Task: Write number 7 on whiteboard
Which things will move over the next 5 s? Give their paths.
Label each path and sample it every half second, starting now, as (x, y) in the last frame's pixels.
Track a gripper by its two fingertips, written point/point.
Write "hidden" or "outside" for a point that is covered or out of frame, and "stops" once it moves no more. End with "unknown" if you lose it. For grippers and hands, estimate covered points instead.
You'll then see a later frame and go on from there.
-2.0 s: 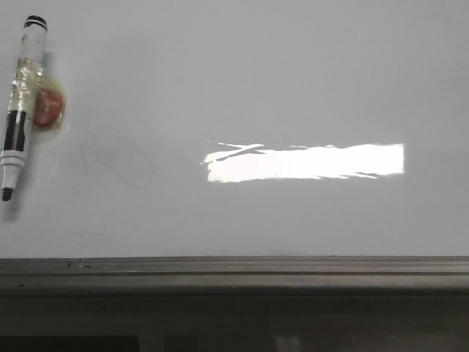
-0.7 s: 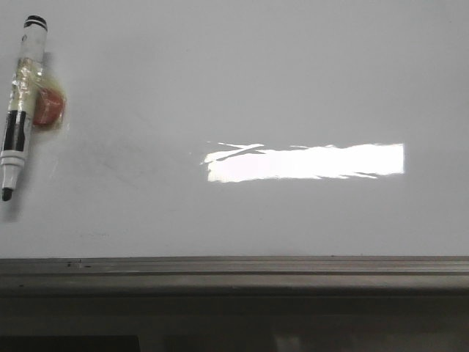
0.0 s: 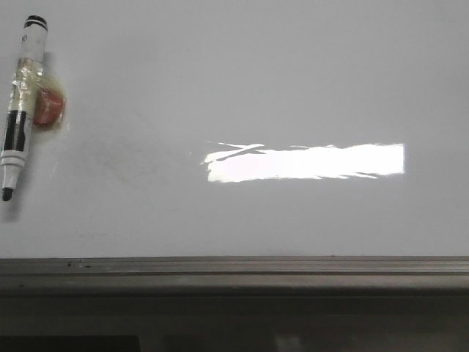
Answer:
black-tipped white marker with taped red magnet: (26, 106) (26, 106) (26, 106) (25, 105) (23, 102) (22, 101) (22, 101) (22, 101) (26, 101) (41, 98) (87, 94)
left gripper: outside outside outside outside outside outside outside (20, 128)/(4, 121) (43, 135)/(19, 123) (43, 147)/(25, 134) (66, 165)/(46, 138)

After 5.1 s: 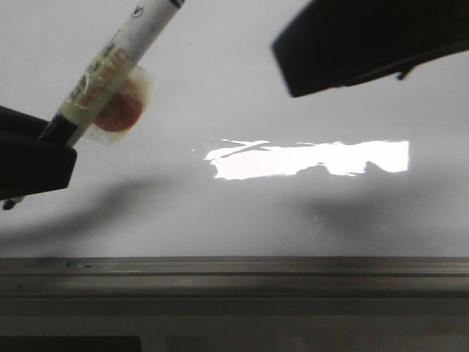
black-tipped white marker with taped red magnet: (98, 94) (105, 107) (111, 120) (140, 82) (170, 42) (200, 0) (202, 13) (200, 64) (133, 72) (97, 78) (94, 72)
left gripper: (72, 169)/(51, 138) (82, 182)/(62, 144) (92, 194)/(73, 150) (67, 112)/(43, 76) (40, 40)/(15, 13) (11, 16)/(0, 1) (11, 16)/(0, 1) (19, 31)/(5, 10) (59, 106)/(31, 58) (88, 158)/(63, 110) (87, 149)/(62, 116)
right gripper: (283, 72)/(322, 66) (201, 81)/(237, 76) (119, 91)/(152, 87) (146, 53)/(178, 50) (167, 23)/(199, 21) outside outside (203, 35)/(234, 38) (129, 38)/(174, 39) (84, 42)/(148, 43) (66, 39)/(163, 44)

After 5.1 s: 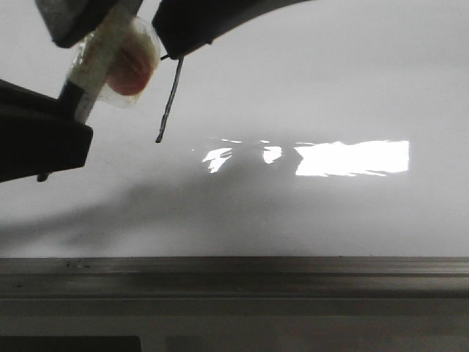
black-tipped white marker with taped red magnet: (93, 71) (65, 92) (52, 100) (57, 90) stops
left gripper: (87, 147)/(62, 117) (69, 152)/(44, 133) (64, 140)/(28, 143) (71, 107)/(16, 143) outside outside outside outside outside outside outside
right gripper: (62, 38)/(166, 44) (67, 40)/(173, 45) (70, 41)/(177, 45) (75, 44)/(176, 47) outside (381, 78)/(418, 81) outside outside outside outside outside

